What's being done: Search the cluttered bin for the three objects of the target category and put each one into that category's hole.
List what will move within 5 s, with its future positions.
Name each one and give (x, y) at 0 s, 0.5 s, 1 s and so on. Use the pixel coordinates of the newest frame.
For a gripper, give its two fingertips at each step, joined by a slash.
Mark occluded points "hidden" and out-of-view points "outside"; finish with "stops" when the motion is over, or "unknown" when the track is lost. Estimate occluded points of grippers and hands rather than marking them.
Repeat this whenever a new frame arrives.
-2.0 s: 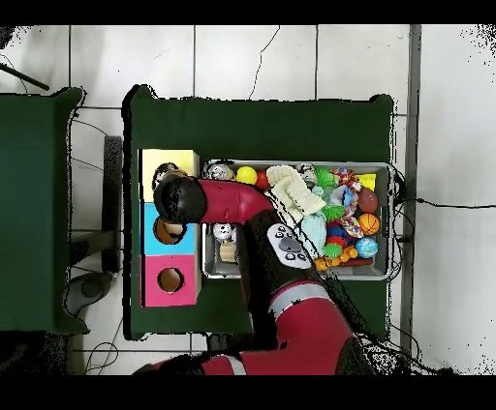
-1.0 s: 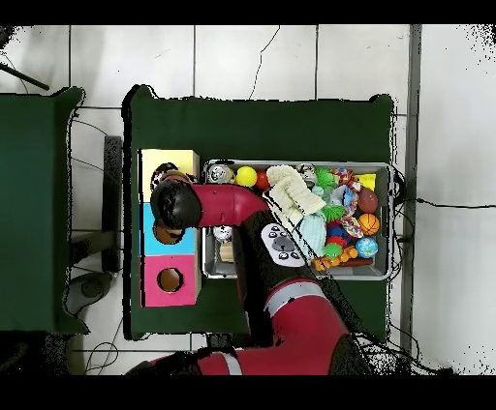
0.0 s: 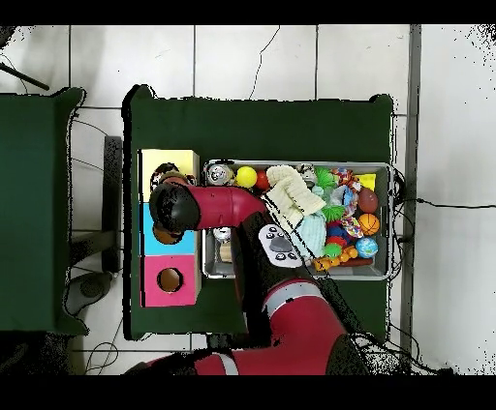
gripper: (170, 175)/(170, 175) (170, 175)/(170, 175) (170, 175)/(170, 175) (170, 174)/(170, 174) (169, 175)/(169, 175) (162, 177)/(162, 177) (163, 177)/(163, 177) (164, 178)/(164, 178) (164, 179)/(164, 179) (162, 177)/(167, 177) (160, 174)/(172, 174)

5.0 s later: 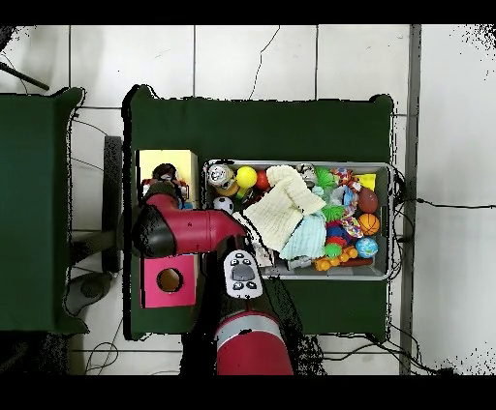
gripper: (160, 174)/(172, 174) (160, 174)/(172, 174) (165, 180)/(165, 180) (165, 180)/(165, 180) (165, 180)/(165, 180) (165, 181)/(165, 181) (164, 184)/(164, 184) (162, 189)/(162, 189) (158, 194)/(158, 194) (152, 205)/(152, 205) (147, 210)/(147, 210)

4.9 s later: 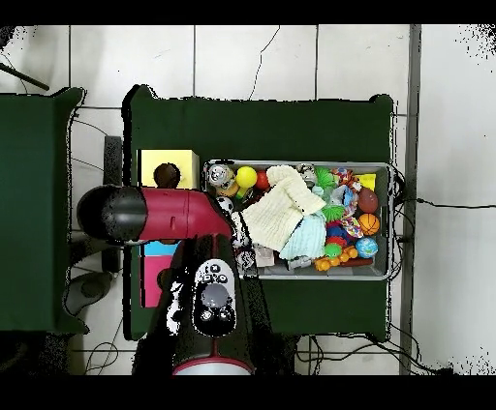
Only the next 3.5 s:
gripper: (148, 209)/(148, 209) (148, 208)/(148, 208) (177, 182)/(177, 182) (205, 161)/(205, 161) (202, 167)/(202, 167) (198, 172)/(198, 172) (225, 180)/(225, 180) (273, 191)/(273, 191)

